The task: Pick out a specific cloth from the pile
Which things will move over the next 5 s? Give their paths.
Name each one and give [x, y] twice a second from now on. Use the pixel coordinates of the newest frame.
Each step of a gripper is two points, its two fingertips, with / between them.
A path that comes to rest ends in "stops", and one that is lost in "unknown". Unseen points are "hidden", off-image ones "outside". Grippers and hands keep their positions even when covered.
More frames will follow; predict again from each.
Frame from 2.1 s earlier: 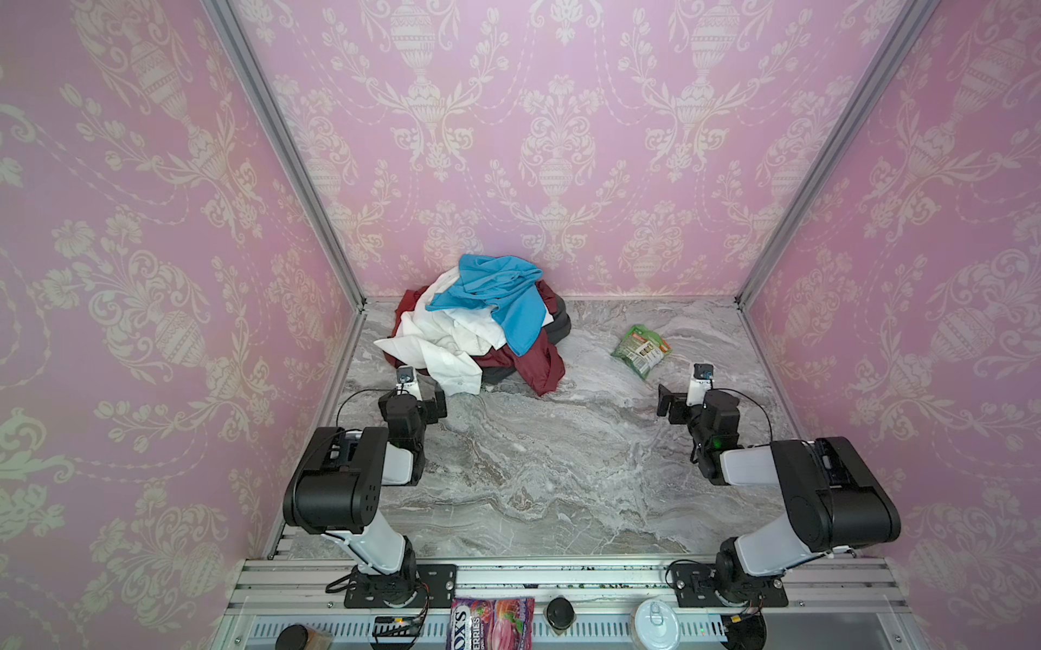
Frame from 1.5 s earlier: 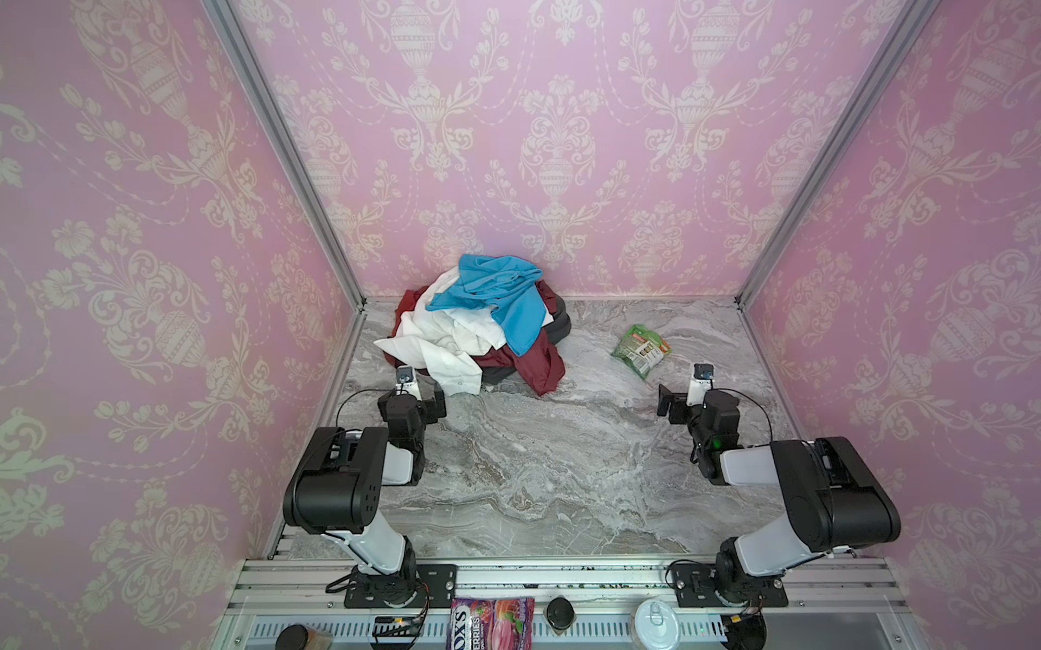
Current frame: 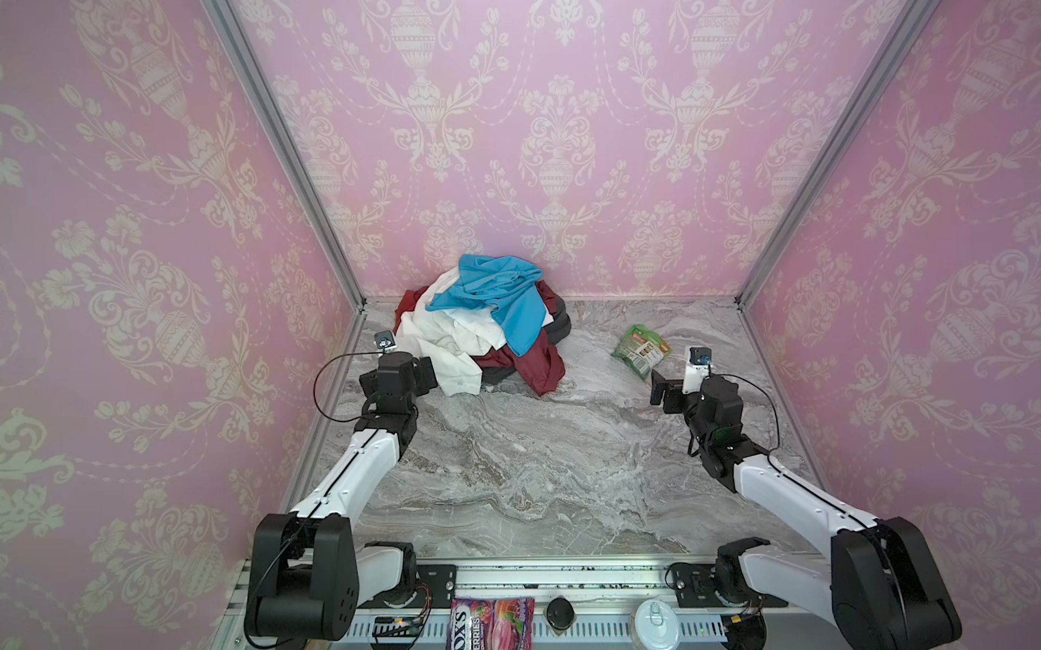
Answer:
maroon cloth: [507, 346] [507, 346] [507, 346] [507, 344] [498, 328] [486, 305] [480, 294] [480, 293] [468, 291] [450, 279] [442, 265]
blue cloth: [496, 294] [496, 294] [496, 294] [496, 294] [483, 285] [473, 282] [470, 283] [472, 283] [479, 282] stops
white cloth: [442, 336] [442, 336] [442, 336] [442, 336] [435, 337] [422, 346] [415, 351] stops
dark grey cloth: [520, 343] [520, 343] [520, 343] [520, 343] [513, 343] [499, 339] [493, 336] [490, 336] stops
robot's left gripper: [378, 372]/[421, 361] [404, 381]/[440, 367] [437, 396]/[471, 385] [441, 390]/[474, 379] [441, 378]/[472, 366] [431, 339]/[464, 325] [443, 310]/[481, 309] [475, 274]/[477, 274] [451, 248]/[451, 248] [435, 214]/[436, 214] [428, 186]/[429, 185]
robot's right gripper: [652, 372]/[694, 370] [630, 377]/[668, 371] [547, 386]/[578, 370] [520, 376]/[546, 368] [519, 332]/[519, 332] [482, 257]/[482, 257] [475, 256]/[475, 256] [482, 263]/[483, 263] [494, 307]/[524, 296] [519, 335]/[549, 319] [497, 326]/[525, 301]

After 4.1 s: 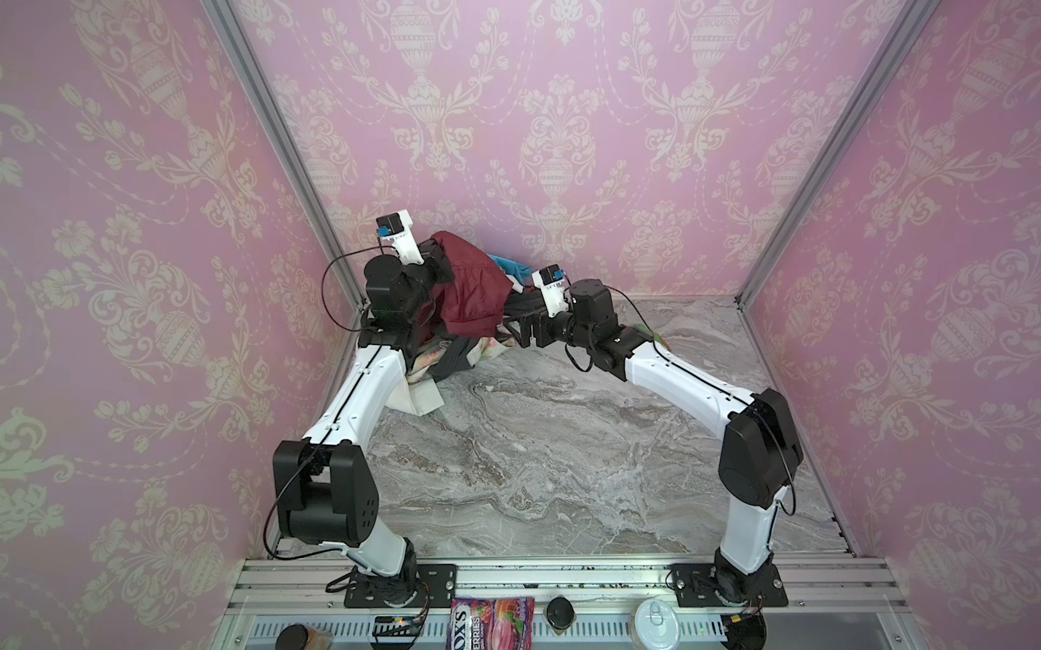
maroon cloth: [460, 289] [446, 275] [441, 262] [468, 284] [483, 309] [490, 299] [490, 292] [514, 233] [535, 228] [614, 230] [696, 262]
dark grey cloth: [485, 333] [483, 331] [483, 335] [486, 341] [488, 344] [489, 347] [494, 352] stops
robot's left gripper: [444, 234]/[444, 234] [432, 204]/[433, 204] [433, 182]/[433, 182] [503, 212]/[504, 211] [525, 261]/[526, 261] [503, 265]/[504, 265] [456, 267]/[458, 267] [456, 300]/[482, 297] [502, 317]/[529, 322] [539, 317]/[566, 330] [583, 330]/[608, 347]
robot's right gripper: [505, 321]/[535, 308] [517, 333]/[546, 315] [485, 323]/[514, 295] [440, 315]/[470, 286] [441, 303]/[442, 302] [468, 298]/[468, 298] [488, 261]/[489, 261] [516, 198]/[517, 198] [542, 195]/[543, 194] [623, 166]/[625, 165] [703, 216]/[704, 215]

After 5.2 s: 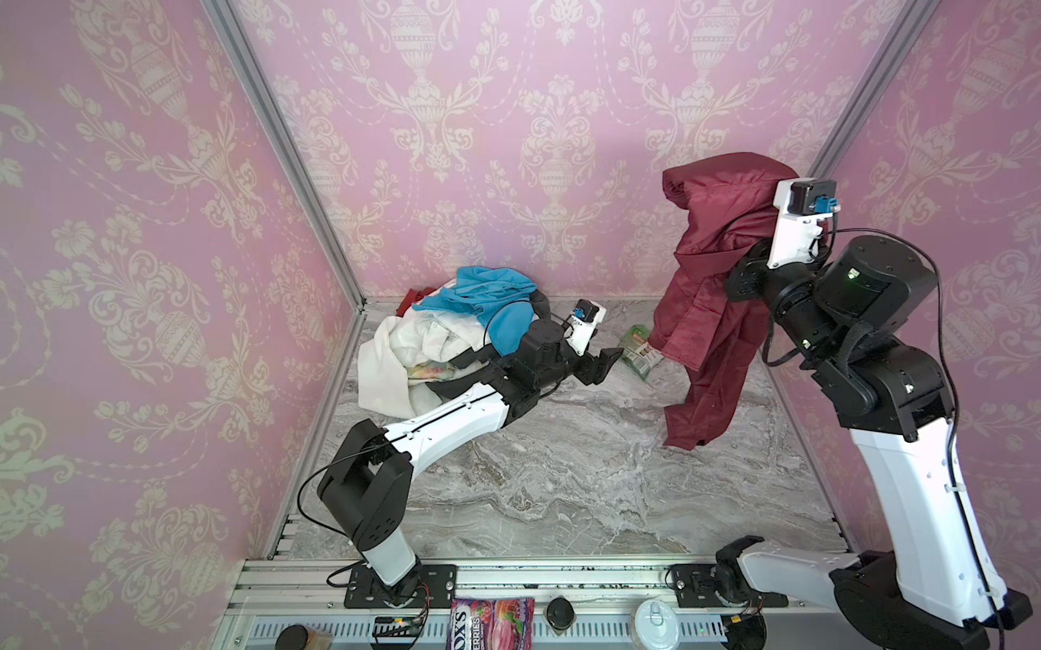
maroon cloth: [724, 279] [769, 335] [756, 385] [758, 428] [745, 451] [732, 467] [724, 469] stops
robot's left gripper: [596, 332]/[621, 350] [604, 336]/[628, 356] [599, 342]/[623, 361] [593, 350]/[617, 367] [594, 349]/[618, 366] [590, 355]/[614, 371] [586, 360]/[610, 376] [583, 358]/[609, 375] [577, 358]/[603, 375] [569, 358]/[598, 375] [533, 352]/[575, 366]
robot's right gripper: [736, 227]/[738, 227] [786, 283]/[787, 283] [778, 340]/[779, 341] [771, 393]/[772, 393] [757, 430]/[758, 431] [735, 453]/[735, 454] [718, 457]/[718, 458] [713, 443]/[715, 457] [726, 415]/[734, 451] [732, 407]/[748, 452] [726, 374]/[757, 414]

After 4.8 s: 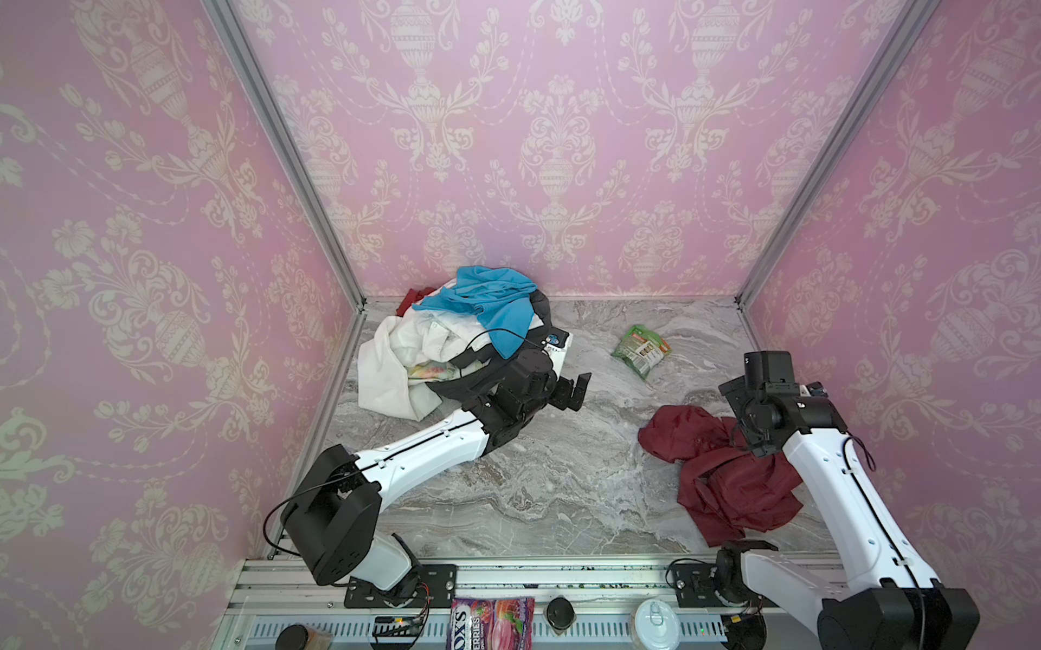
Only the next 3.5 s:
robot's left gripper: [550, 358]/[589, 376] [477, 344]/[520, 345] [402, 367]/[445, 359] [392, 398]/[433, 392] stops
robot's right gripper: [734, 392]/[758, 436] [698, 361]/[741, 381] [676, 374]/[721, 380] [685, 372]/[728, 378] [670, 379]/[710, 382] [668, 382]/[708, 385] [661, 385]/[700, 386] [660, 385]/[698, 385]

